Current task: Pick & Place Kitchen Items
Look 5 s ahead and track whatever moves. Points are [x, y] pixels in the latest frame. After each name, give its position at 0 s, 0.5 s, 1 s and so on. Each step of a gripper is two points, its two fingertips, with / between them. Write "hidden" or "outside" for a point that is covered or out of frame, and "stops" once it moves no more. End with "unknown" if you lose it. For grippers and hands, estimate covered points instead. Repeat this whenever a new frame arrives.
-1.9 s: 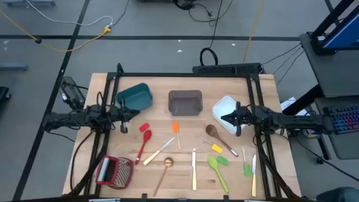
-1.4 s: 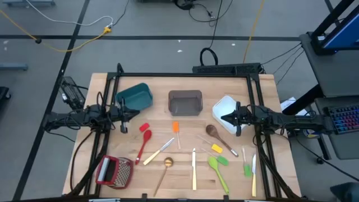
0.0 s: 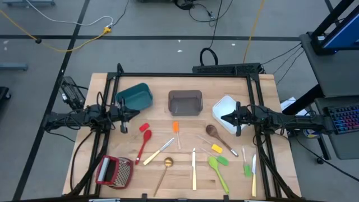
robot's left gripper: [140, 112]/[140, 113] [140, 112]/[140, 113] [140, 112]/[140, 113] [140, 112]/[140, 113] [140, 112]/[140, 113] [140, 112]/[140, 113] [140, 111]/[140, 113] [141, 114]/[142, 116] [144, 112]/[145, 118] [141, 119]/[144, 124] [144, 121]/[147, 126]
robot's right gripper: [222, 118]/[222, 118] [222, 118]/[222, 118] [222, 118]/[222, 118] [222, 118]/[222, 118] [222, 118]/[222, 118] [223, 115]/[223, 114] [224, 109]/[224, 108] [219, 109]/[219, 105] [216, 110]/[216, 107] [211, 115]/[212, 111] [211, 111]/[212, 107]

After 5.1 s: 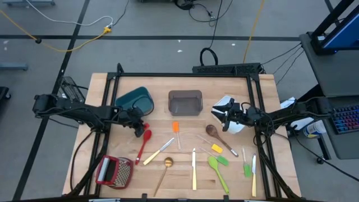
red spatula with clear handle: [139, 133] [139, 133] [139, 133] [139, 133] hidden hidden hidden [131, 106] [133, 107] [133, 107] hidden
robot's left gripper: [144, 123]/[147, 127] [142, 121]/[145, 126] [144, 124]/[146, 129] [145, 123]/[148, 128] [145, 125]/[146, 127] [149, 118]/[149, 118] [146, 98]/[146, 98] [141, 99]/[141, 100] [141, 100]/[142, 102] [142, 97]/[144, 101] [147, 100]/[150, 104]
robot's right gripper: [211, 111]/[213, 107] [211, 111]/[212, 107] [211, 111]/[212, 107] [211, 111]/[212, 107] [211, 111]/[212, 107] [211, 111]/[212, 107] [211, 110]/[213, 107] [212, 110]/[213, 106] [212, 108]/[213, 104] [212, 107]/[213, 103] [195, 110]/[196, 106]

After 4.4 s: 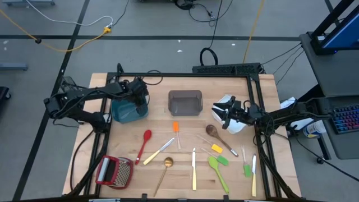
orange spatula with clear handle: [177, 134] [177, 134] [177, 134] [177, 134] [177, 134] [177, 135] [178, 136] [179, 137] [178, 137] [172, 133] [162, 127]
robot's left gripper: [142, 98]/[144, 102] [145, 97]/[147, 101] [160, 115]/[162, 119] [169, 123]/[171, 127] [176, 127]/[179, 130] [171, 122]/[177, 126] [172, 122]/[178, 126] [174, 128]/[176, 130] [175, 130]/[175, 130] [174, 128]/[174, 128] [161, 121]/[161, 121]
robot's right gripper: [212, 107]/[213, 104] [199, 109]/[199, 105] [191, 119]/[191, 113] [192, 128]/[191, 123] [194, 137]/[192, 128] stops

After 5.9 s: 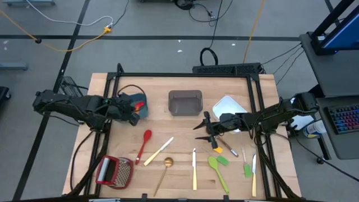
yellow brush with clear handle: [211, 144] [211, 144] [211, 144] [211, 144] [211, 144] [211, 144] [211, 144] [211, 144] [210, 144] [209, 144] [204, 141]
robot's left gripper: [136, 108]/[136, 108] [126, 95]/[126, 95] [125, 100]/[125, 100] [135, 106]/[135, 106] [138, 108]/[138, 108] [138, 105]/[139, 108] [146, 104]/[148, 107] [164, 110]/[166, 113] [165, 108]/[167, 111] [165, 106]/[166, 109] [170, 110]/[172, 113]
robot's right gripper: [195, 138]/[193, 130] [195, 138]/[193, 130] [195, 138]/[193, 130] [195, 138]/[193, 130] [195, 138]/[193, 130] [195, 138]/[193, 130] [199, 141]/[197, 133] [215, 151]/[215, 144] [217, 151]/[218, 144] [216, 147]/[217, 143] [213, 147]/[213, 146]

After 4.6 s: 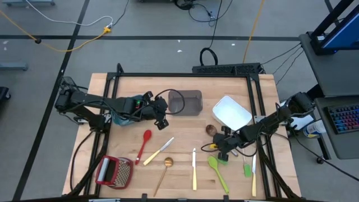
yellow brush with clear handle: [209, 144] [203, 141] [199, 138] [198, 135] [192, 131] [177, 123] [162, 116] [146, 114] [135, 115] stops
robot's left gripper: [165, 106]/[166, 109] [174, 114]/[175, 118] [190, 131]/[190, 134] [190, 131]/[190, 134] [190, 131]/[190, 133] [185, 133]/[185, 133] [163, 122]/[163, 122] [129, 114]/[129, 114] [123, 116]/[123, 116] [128, 119]/[128, 119] [124, 114]/[127, 116]
robot's right gripper: [217, 146]/[217, 144] [208, 144]/[209, 143] [205, 137]/[205, 136] [204, 136]/[204, 135] [204, 135]/[204, 133] [204, 134]/[204, 130] stops

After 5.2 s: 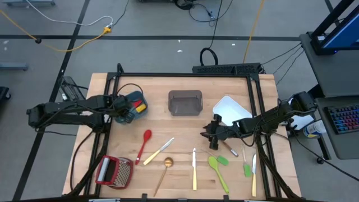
green spatula with clear handle: [216, 157] [216, 157] [216, 157] [216, 157] [216, 157] [216, 156] [215, 148] [210, 136] [200, 130] [197, 127] [196, 125]
dark wooden spoon: [221, 140] [221, 140] [221, 140] [221, 140] [221, 140] [221, 140] [222, 137] [223, 132] stops
robot's left gripper: [123, 111]/[127, 113] [144, 105]/[146, 107] [157, 107]/[158, 110] [163, 111]/[164, 114] [165, 112]/[166, 115] [165, 112]/[166, 115] [166, 111]/[167, 115] [177, 124]/[176, 128] [186, 127]/[186, 131] [185, 123]/[186, 127] [186, 123]/[186, 123]
robot's right gripper: [202, 135]/[203, 128] [200, 137]/[201, 130] [208, 151]/[207, 144] [217, 161]/[217, 154] [222, 161]/[222, 155] [228, 154]/[229, 150] [225, 149]/[225, 148] [210, 137]/[210, 136] [202, 131]/[202, 130] [200, 127]/[200, 125] [200, 126]/[200, 125]

